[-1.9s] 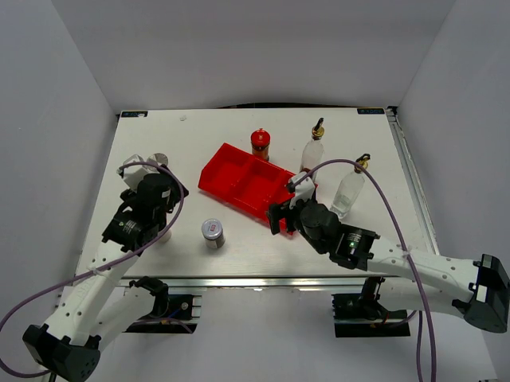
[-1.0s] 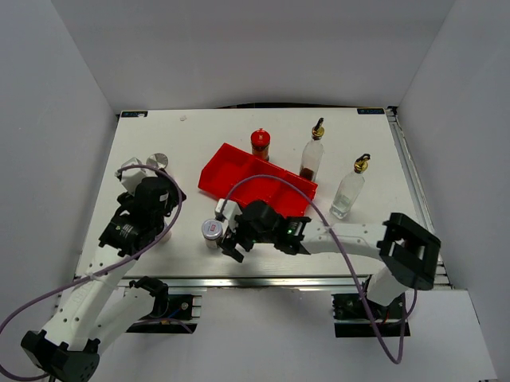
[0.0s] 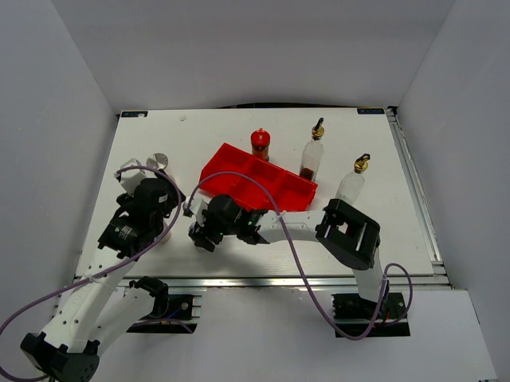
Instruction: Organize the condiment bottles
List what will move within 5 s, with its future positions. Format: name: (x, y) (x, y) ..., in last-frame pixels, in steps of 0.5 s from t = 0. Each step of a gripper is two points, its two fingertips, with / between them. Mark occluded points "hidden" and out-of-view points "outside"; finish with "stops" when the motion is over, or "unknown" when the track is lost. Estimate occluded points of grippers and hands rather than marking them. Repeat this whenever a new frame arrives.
small jar with white lid: (201, 231) (210, 209) (220, 179) (229, 164) (229, 164) (229, 164) (229, 164) (229, 164) (228, 165) (227, 167) hidden
sauce jar with red lid: (261, 146) (261, 146) (261, 146) (261, 146) (261, 146) (261, 146) (261, 146) (261, 146) (262, 146) (230, 149) (221, 169)
robot's right gripper: (195, 243)/(202, 226) (198, 224)/(207, 206) (215, 166)/(228, 154) (220, 163)/(234, 153) (216, 159)/(235, 147) (224, 130)/(245, 119) (250, 130)/(271, 124) (249, 139)/(265, 134) (251, 141)/(267, 134) (215, 142)/(229, 127) (199, 172)/(209, 156)

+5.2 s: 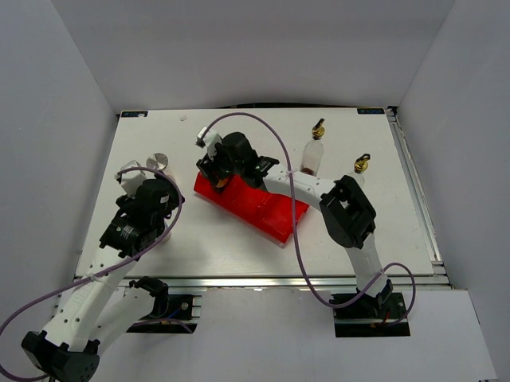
gold-spout glass bottle with dark sauce: (312, 155) (312, 155) (312, 155) (312, 155) (312, 155) (312, 155) (314, 153) (292, 141) (264, 148) (259, 161) (261, 166)
robot's right gripper: (201, 174)/(212, 159) (201, 175)/(215, 157) (206, 146)/(225, 127) (289, 101)/(318, 92) (305, 123)/(331, 116) (307, 134)/(321, 131) (309, 133)/(318, 131) (282, 109)/(293, 104) (241, 129)/(250, 122) (241, 146)/(249, 139) (239, 147)/(261, 134)

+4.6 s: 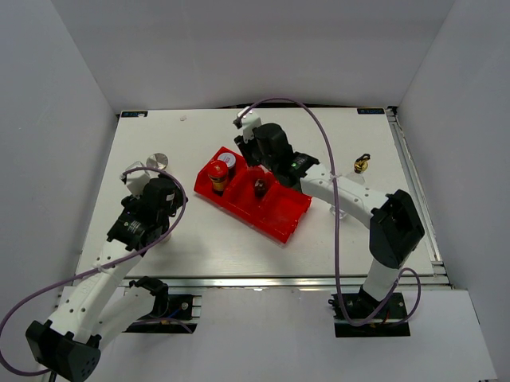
clear gold-spout glass bottle: (349, 189) (349, 189) (349, 189) (349, 189) (351, 188) (338, 168) (317, 153) (285, 179) (251, 178) stops
robot's right gripper: (242, 149)/(250, 143) (240, 144)/(264, 131) (274, 125)/(304, 113) (355, 148)/(388, 154) (356, 168)/(371, 170) (350, 156)/(363, 157) (320, 129)/(331, 124) (264, 158)/(271, 150) (244, 155)/(251, 148) (241, 163)/(249, 157) (245, 154)/(254, 148)

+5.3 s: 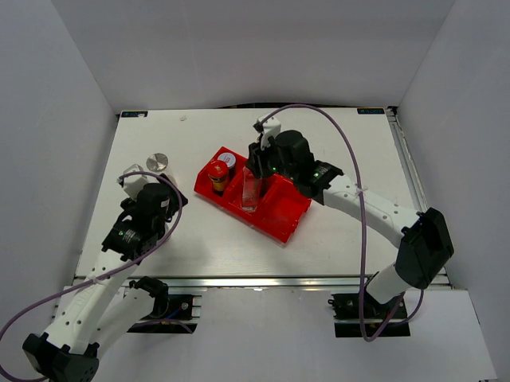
silver-lid shaker with beige contents: (163, 174) (163, 174) (163, 174) (163, 174) (163, 174) (163, 174) (163, 174) (164, 155) (211, 109) (302, 142) (293, 179)
robot's left gripper: (154, 207)/(178, 192) (153, 209)/(177, 193) (145, 215)/(168, 197) (140, 217)/(163, 198) (134, 181)/(156, 160) (147, 169)/(168, 152) (148, 174)/(167, 160) (148, 171)/(166, 157) (172, 105)/(192, 92) (288, 120)/(312, 126) (283, 165)/(306, 173)
robot's right gripper: (245, 163)/(254, 158) (235, 161)/(256, 148) (254, 163)/(276, 149) (293, 176)/(319, 169) (310, 178)/(338, 176) (313, 178)/(342, 177) (314, 179)/(342, 178) (317, 178)/(345, 178) (333, 177)/(361, 184) (346, 182)/(372, 192) (350, 182)/(375, 193)

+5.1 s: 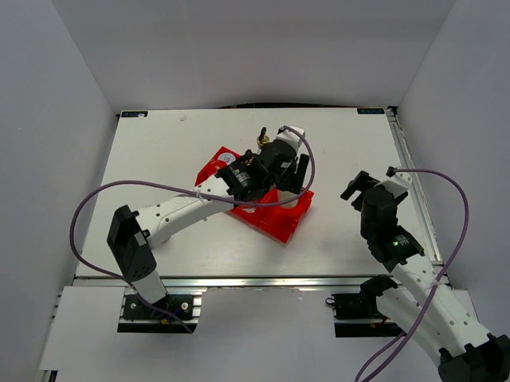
white shaker with blue label: (155, 224) hidden hidden (155, 224) hidden (155, 224) (155, 224) (156, 224) (157, 224) (167, 156) (238, 118)
robot's left gripper: (280, 171)/(302, 179) (280, 176)/(302, 183) (280, 185)/(301, 192) (280, 179)/(305, 187) (285, 168)/(312, 175) (264, 132)/(296, 135) (153, 152)/(178, 135) (135, 213)/(156, 194) (144, 224)/(159, 210) (148, 167)/(162, 151) (233, 104)/(250, 96)

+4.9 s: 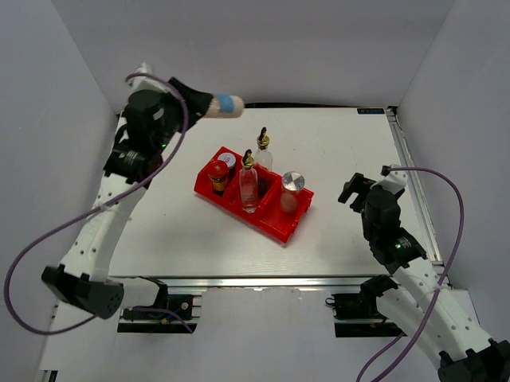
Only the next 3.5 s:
white shaker with blue label: (217, 106) (287, 147) (287, 189) (277, 202) (276, 206) stops
robot's left gripper: (198, 108)/(212, 96) (281, 125)/(300, 126) (274, 189)/(294, 195) (263, 189)/(283, 194) (264, 197)/(283, 202) (267, 195)/(293, 202) (265, 161)/(295, 166) (147, 152)/(174, 135)

